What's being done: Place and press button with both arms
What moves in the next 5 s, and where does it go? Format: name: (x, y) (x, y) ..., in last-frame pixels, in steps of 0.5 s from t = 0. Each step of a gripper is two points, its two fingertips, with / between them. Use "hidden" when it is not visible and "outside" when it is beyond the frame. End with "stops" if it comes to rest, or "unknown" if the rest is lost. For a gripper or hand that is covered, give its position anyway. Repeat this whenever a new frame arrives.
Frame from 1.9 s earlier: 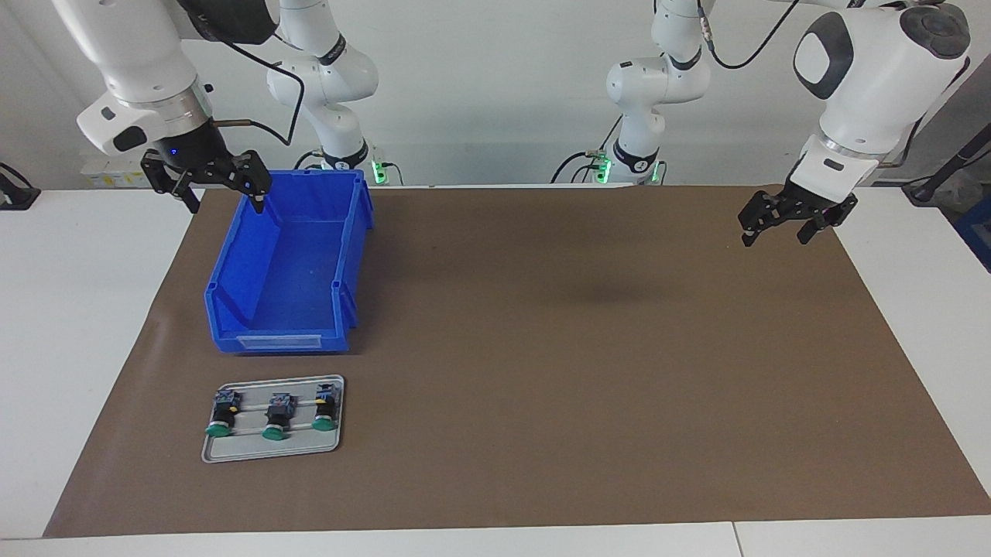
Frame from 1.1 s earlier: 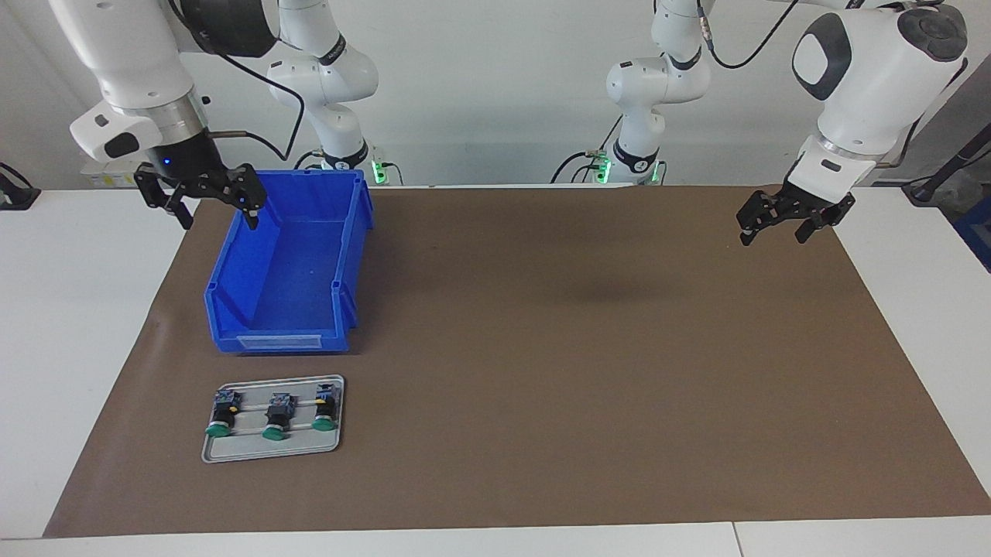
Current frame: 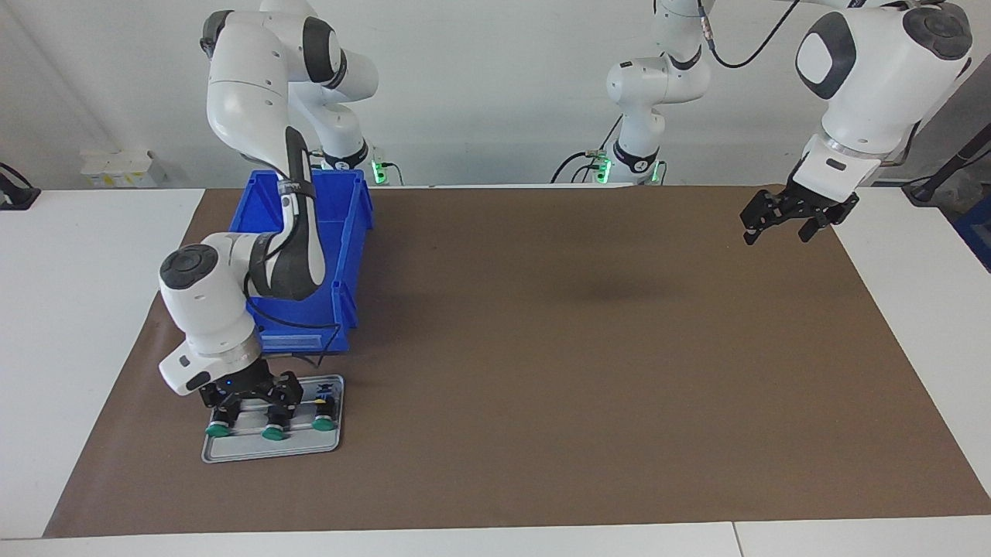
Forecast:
green-capped push button: (277, 416) (277, 416) (276, 418) (273, 411) (311, 378) (440, 336) (532, 319) (564, 315) (569, 316) stops
robot's right gripper: (238, 417)/(289, 415) (254, 418)/(299, 416) (265, 419)/(287, 418) (259, 410)/(280, 414) (312, 364)/(323, 380) (463, 319)/(468, 337) (534, 314)/(539, 331) (568, 308)/(574, 323) (568, 317)/(573, 331) (569, 312)/(580, 337) (548, 300)/(569, 328)

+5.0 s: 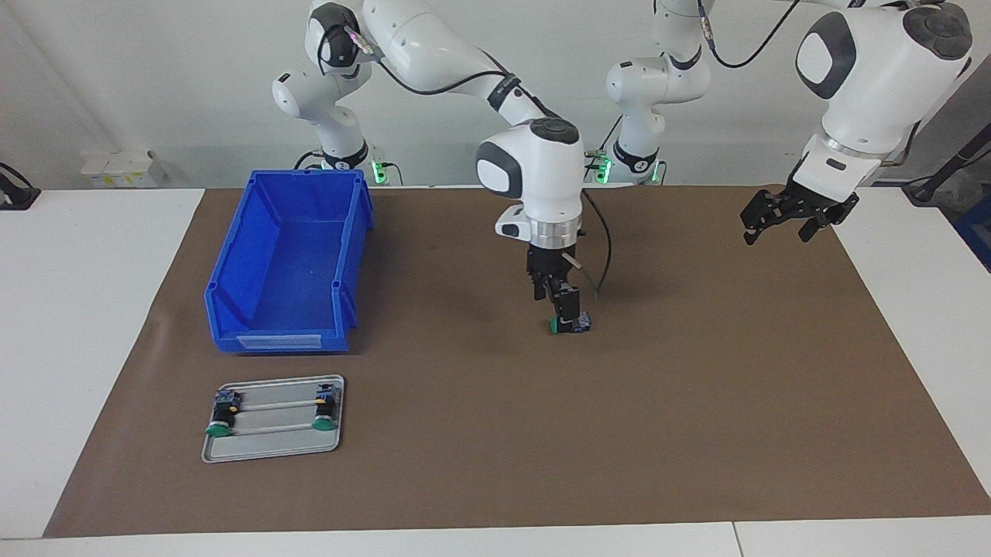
robot's left gripper: (752, 240)/(804, 236) (750, 240)/(802, 236) (735, 238)/(788, 239) (678, 244)/(730, 264) (601, 249)/(634, 280) (589, 269)/(613, 301) (578, 274)/(598, 305) (580, 271)/(600, 305) (583, 277)/(598, 312) (567, 287)/(578, 322) (559, 300)/(569, 334)
robot's right gripper: (538, 301)/(560, 330) (398, 307)/(427, 335) (253, 290)/(298, 310) (193, 244)/(245, 256) (186, 206)/(241, 213) (189, 211)/(245, 214) (198, 212)/(255, 215) (196, 212)/(252, 215) (194, 203)/(251, 206) stops

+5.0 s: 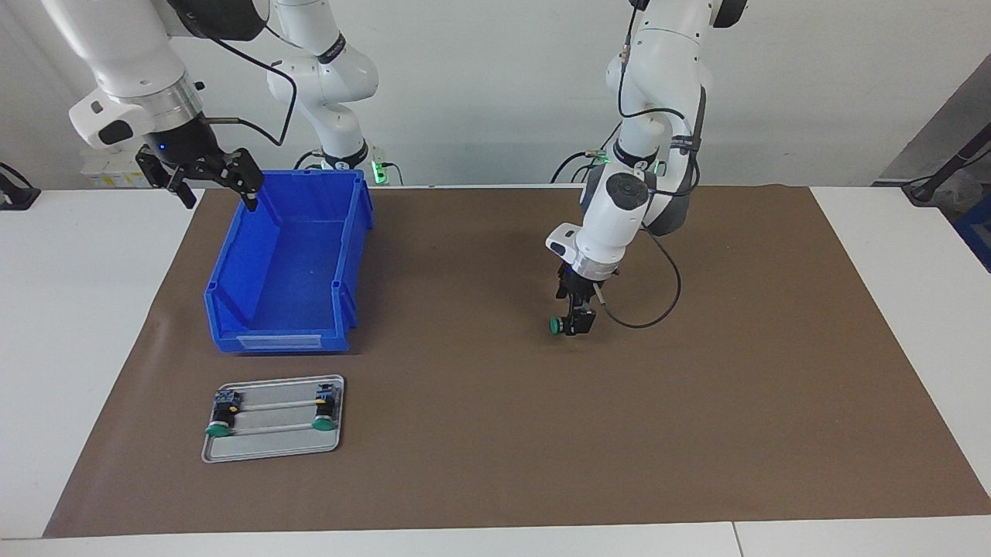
robot's left gripper: (559, 300)/(569, 334) (558, 304)/(569, 336) (556, 309)/(566, 336) (556, 314)/(564, 334) (558, 318)/(564, 334) (558, 322)/(564, 335) (557, 319)/(564, 336) (557, 320)/(562, 333) (557, 320)/(562, 332) (558, 324)/(563, 336) (568, 330)/(575, 342)

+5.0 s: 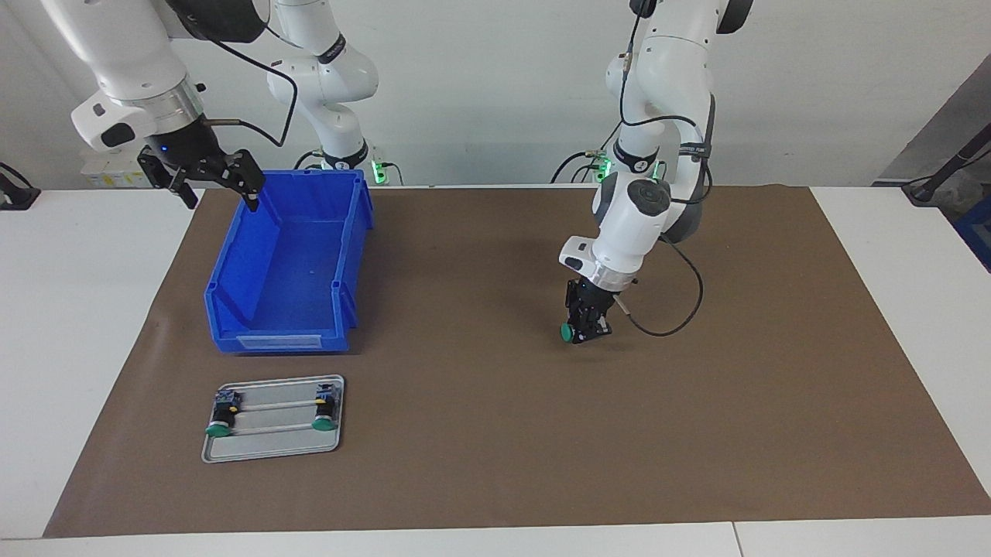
green-capped push button: (581, 330) (594, 325) (625, 315) (656, 305) (666, 297) (645, 294) (624, 304) (609, 309) (590, 309) (583, 315) (575, 316)
robot's left gripper: (570, 330)/(576, 342) (581, 325)/(588, 338) (613, 313)/(620, 327) (644, 303)/(650, 317) (654, 295)/(661, 309) (633, 291)/(640, 305) (612, 301)/(619, 315) (598, 308)/(605, 322) (578, 306)/(586, 321) (573, 310)/(579, 325) (567, 309)/(574, 325)

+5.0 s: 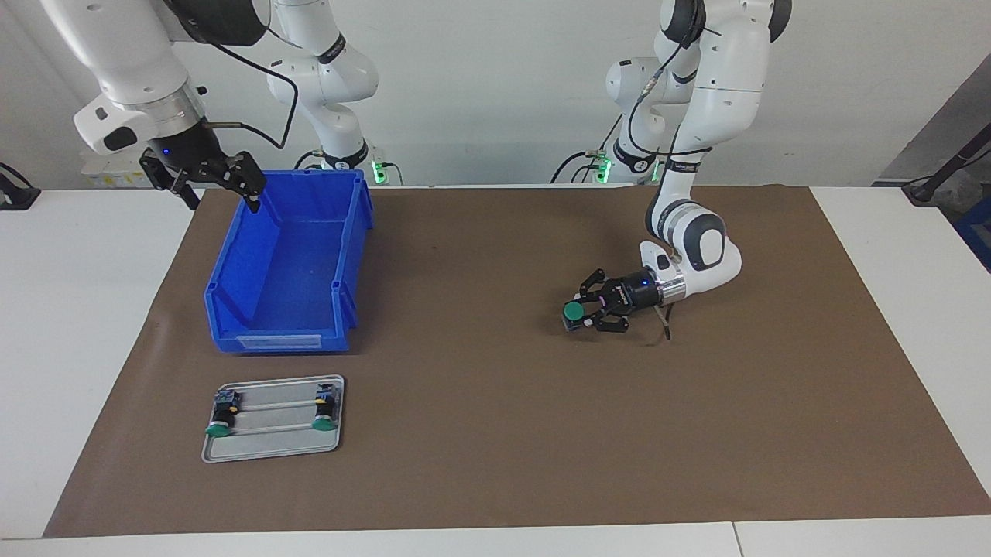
robot's left gripper: (566, 309)/(572, 325) (557, 307)/(563, 322) (556, 304)/(561, 320) (556, 299)/(564, 324) (558, 292)/(570, 329) (565, 293)/(577, 330) (600, 297)/(614, 333) (668, 307)/(687, 344) (676, 306)/(692, 346) (732, 303)/(739, 341) (762, 297)/(763, 335)

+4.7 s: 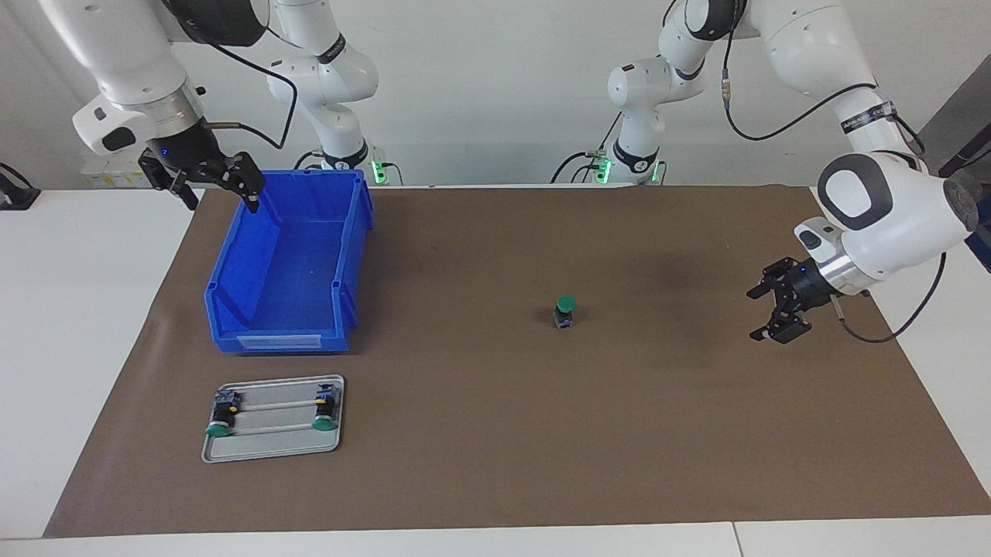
robot's left gripper: (752, 298)/(756, 337) (764, 297)/(759, 335) (767, 296)/(761, 334) (763, 305)/(755, 342) (750, 304)/(739, 341) (744, 300)/(747, 341) (724, 301)/(770, 333) (719, 312)/(774, 319) (721, 303)/(771, 305) (736, 258)/(788, 260) (693, 250)/(740, 249)

